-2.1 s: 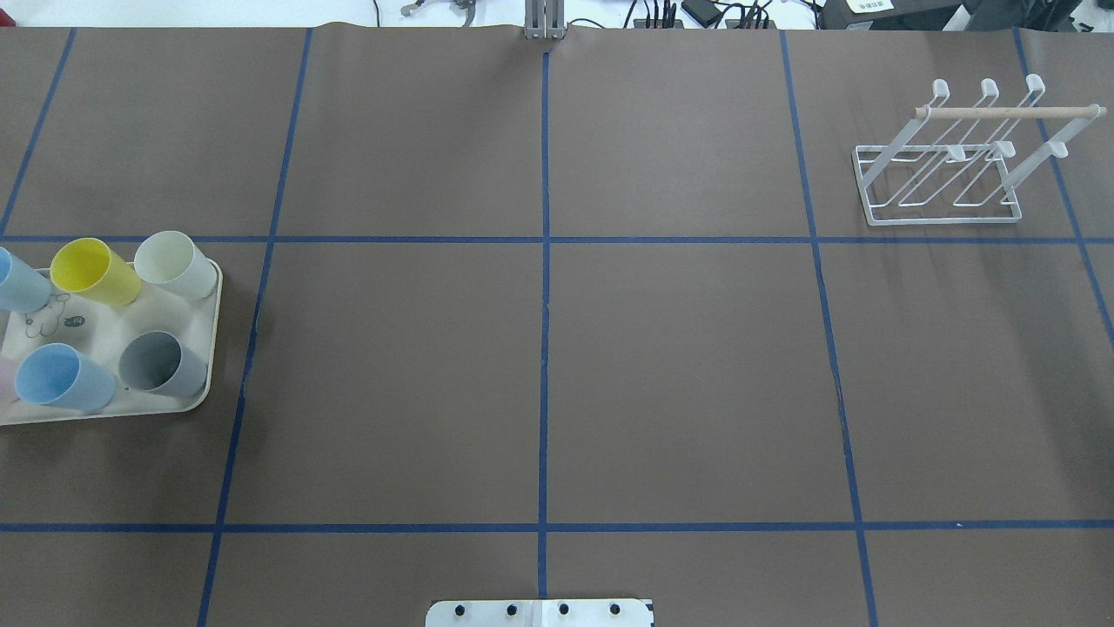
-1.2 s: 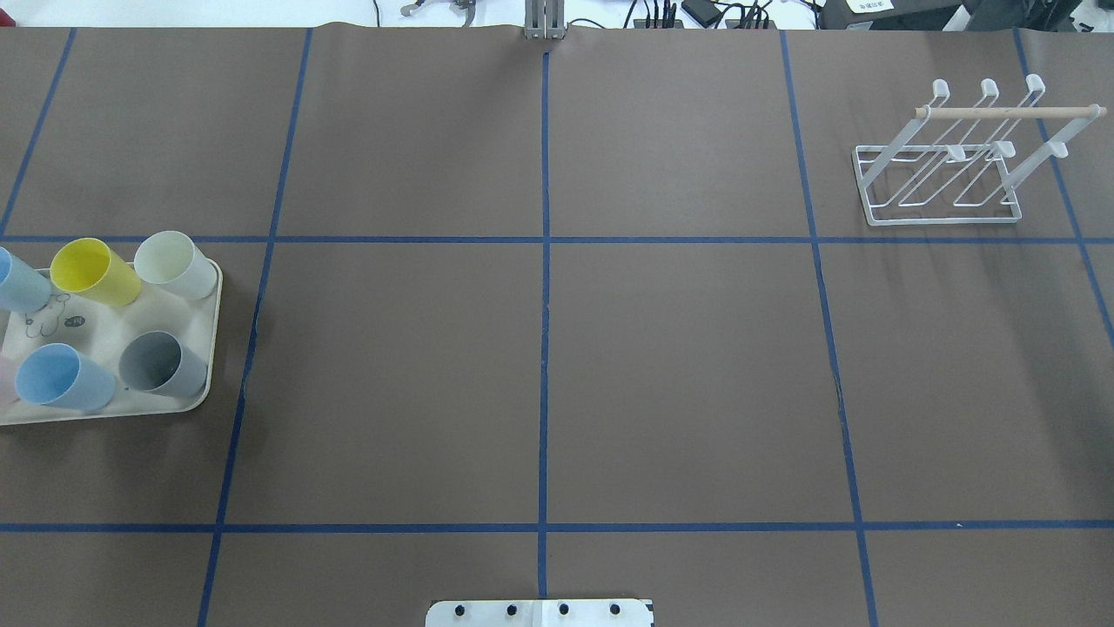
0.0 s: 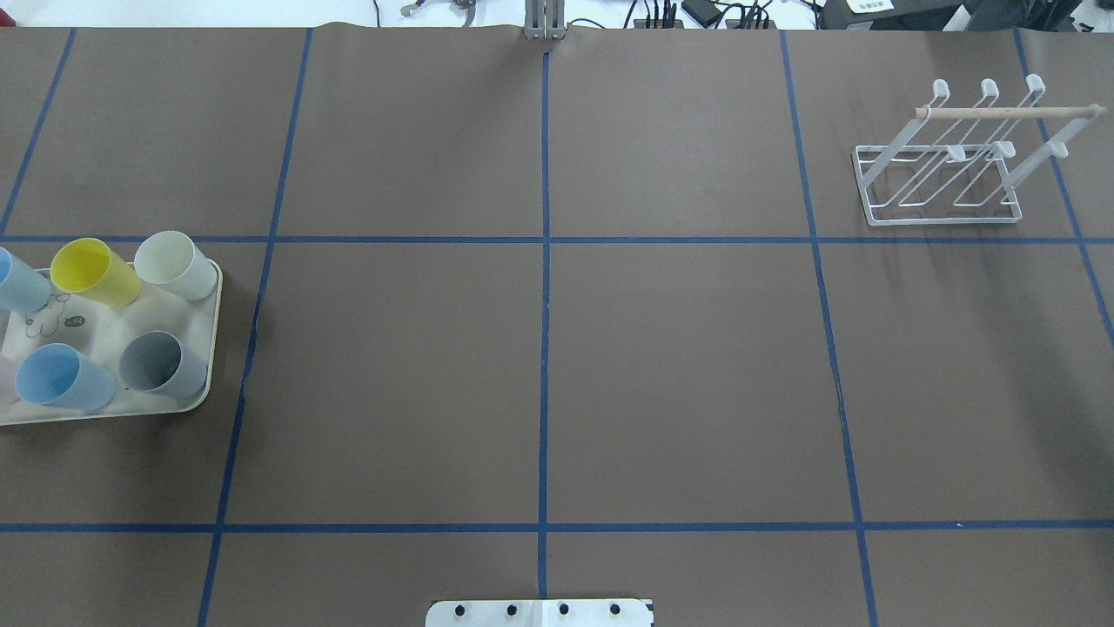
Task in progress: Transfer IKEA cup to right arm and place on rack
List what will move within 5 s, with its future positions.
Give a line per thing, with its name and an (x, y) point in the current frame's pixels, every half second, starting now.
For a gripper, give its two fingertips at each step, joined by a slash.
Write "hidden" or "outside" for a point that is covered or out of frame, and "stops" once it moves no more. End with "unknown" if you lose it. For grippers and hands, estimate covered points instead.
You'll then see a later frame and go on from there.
robot's right gripper: outside outside outside outside outside outside outside outside (1069, 15)/outside outside/(988, 1) outside/(847, 2)

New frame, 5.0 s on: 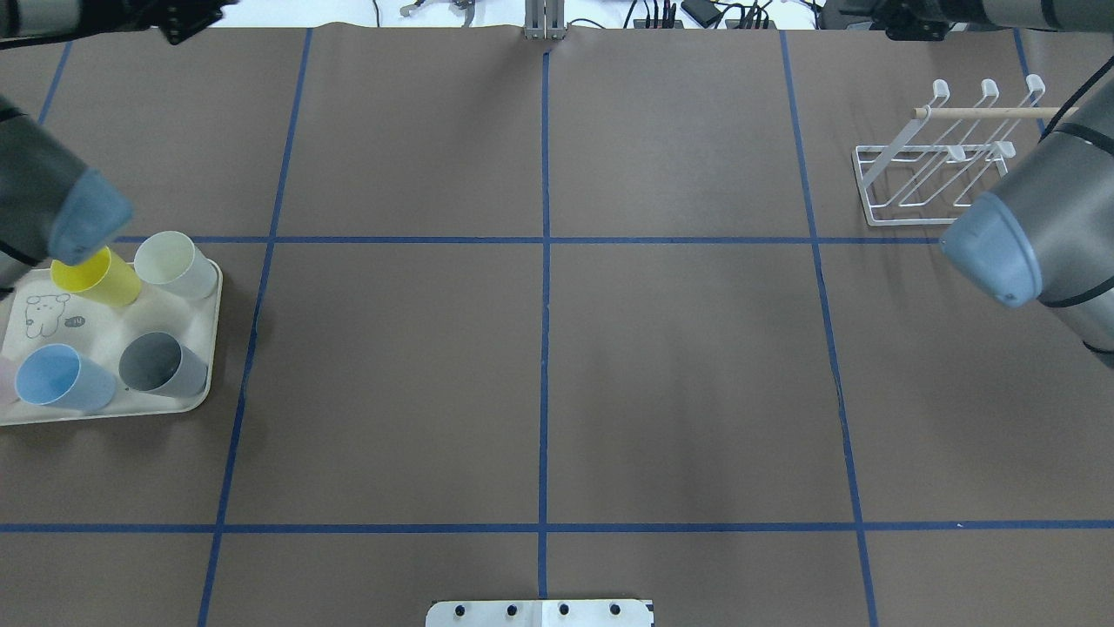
light blue cup: hidden (465, 2) (471, 0) (498, 0) (545, 5) (589, 17) (600, 18) (608, 19) (613, 17) (623, 5) hidden
robot's left gripper: outside (433, 10)/(433, 9) (458, 7)/(458, 5) (497, 5)/(496, 3) (543, 26)/(543, 24) (584, 48)/(583, 46) (603, 51)/(603, 49) (607, 52)/(606, 50) (609, 71)/(595, 32) (602, 99)/(569, 10) (594, 84)/outside
robot's right gripper: outside/(842, 1) outside/(743, 1) outside/(670, 18) outside/(631, 21) outside/(626, 23) outside/(627, 24) outside/(628, 24) outside/(625, 20) outside/(620, 5) outside outside

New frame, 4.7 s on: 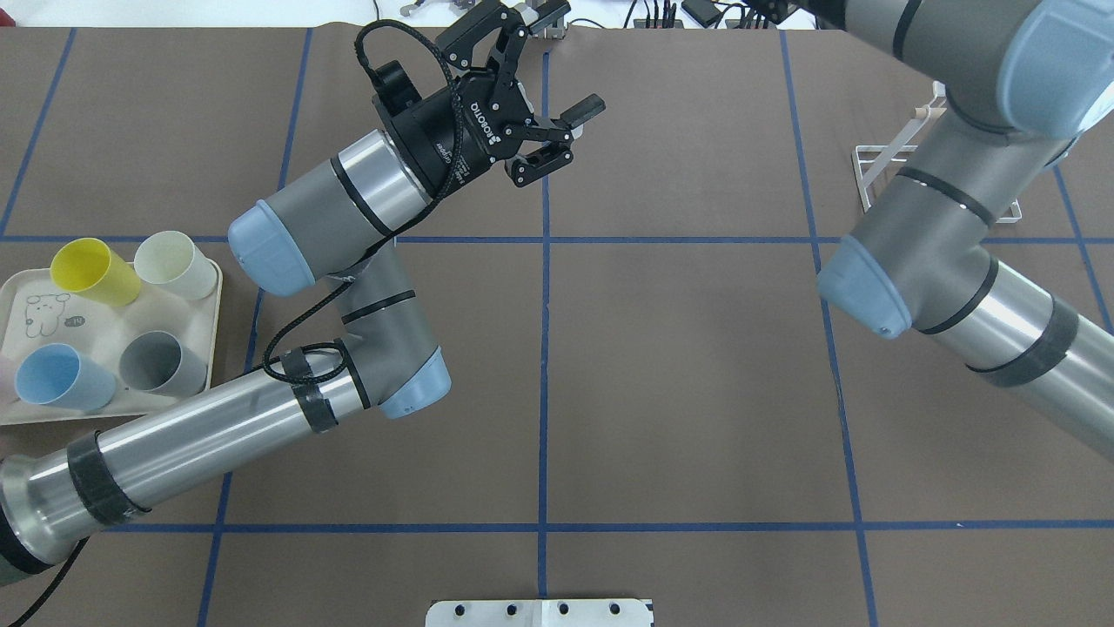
light blue cup: hidden (898, 4) (1062, 48) hidden hidden hidden (1092, 152) (1086, 150) (1079, 147) (1048, 161) (1030, 171)
robot's left gripper: (600, 96)/(567, 6) (582, 68)/outside (463, 18)/outside outside (240, 0)/outside (236, 8)/outside (233, 14)/outside (231, 14)/outside (228, 20)/outside (226, 22)/outside (203, 3)/outside
robot's right gripper: outside outside outside/(1089, 15) outside outside outside (1091, 106)/outside (1071, 101)/outside (1070, 106)/outside (1063, 109)/outside (1045, 108)/outside

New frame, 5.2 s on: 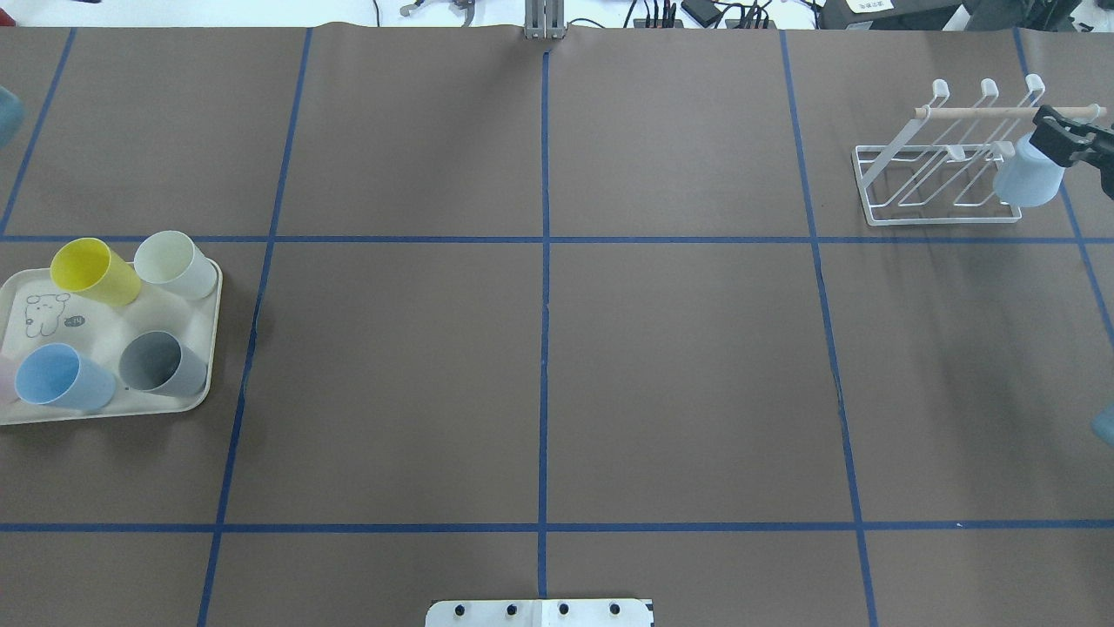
yellow cup: (94, 272) (94, 272) (94, 272) (94, 272) (94, 272) (94, 272) (94, 273) (92, 275) (71, 232) (44, 118) (143, 50)
robot's left gripper: outside outside outside outside/(12, 151) (14, 212)/(72, 236) (38, 245)/(89, 268) (62, 263)/(75, 269) (70, 265)/(71, 266) (57, 239)/(59, 239) outside/(1, 109) (64, 2)/(67, 1)
robot's right gripper: (1042, 112)/outside (1034, 112)/(1092, 129) (1019, 92)/(1057, 127) (1001, 74)/(1029, 118) (992, 70)/(1018, 116) (989, 72)/(1015, 117) (988, 73)/(1014, 118) (987, 74)/(1013, 119) (985, 70)/(1010, 116) (977, 63)/(1003, 109) (966, 52)/(989, 101)

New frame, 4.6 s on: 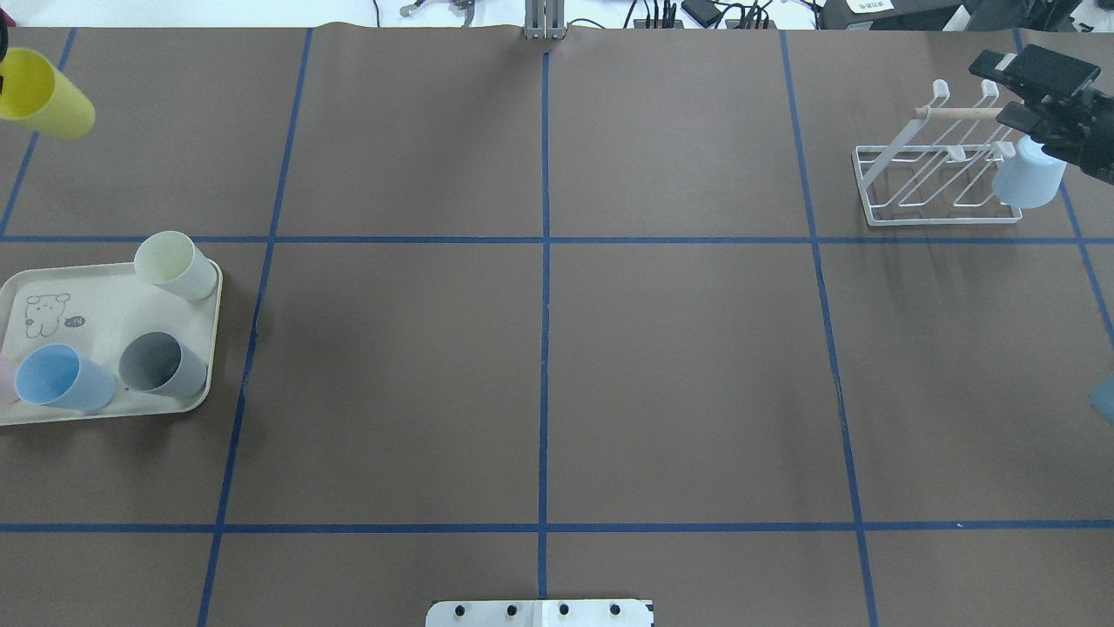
yellow cup: (40, 96) (163, 42) (283, 0) (394, 2) (488, 3) (493, 2) (520, 13) (557, 30) (578, 54) (593, 70) (603, 78)
robot's left gripper: (0, 85)/(3, 86) outside outside (393, 11)/(393, 9) (466, 37)/(466, 35) (465, 32)/(464, 30) (519, 56)/(518, 54) (542, 72)/(541, 69) (565, 100)/(564, 98) (582, 111)/(581, 109) (592, 120)/(591, 117)
robot's right gripper: (976, 62)/(1001, 108) (964, 50)/(986, 100) (932, 25)/(946, 83) outside/(842, 70) outside/(710, 71) (612, 14)/(617, 92) stops

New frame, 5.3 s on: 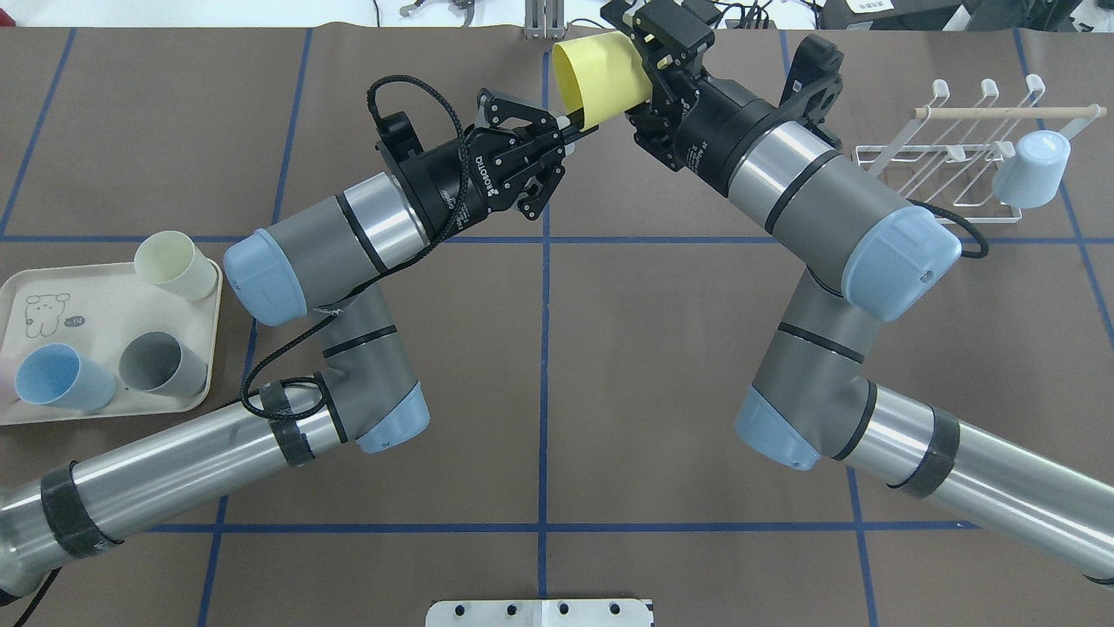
yellow cup: (604, 77) (613, 63) (634, 43) (700, 2) (846, 6) (993, 10) (1077, 20) (1061, 41) (1051, 52) (1045, 60) (1016, 99)
robot's left gripper: (594, 118)/(593, 116) (595, 115)/(594, 110) (591, 146)/(573, 73) (571, 121)/(555, 40) (555, 89)/(566, 15) (538, 87)/(565, 17) (528, 96)/(556, 29) stops
robot's right gripper: (608, 10)/(611, 83) (608, 12)/(611, 67) outside/(630, 39) outside outside outside outside (1043, 6)/(1097, 13) (1038, 22)/(1091, 28) (1033, 30)/(1086, 36) (1024, 28)/(1098, 36)

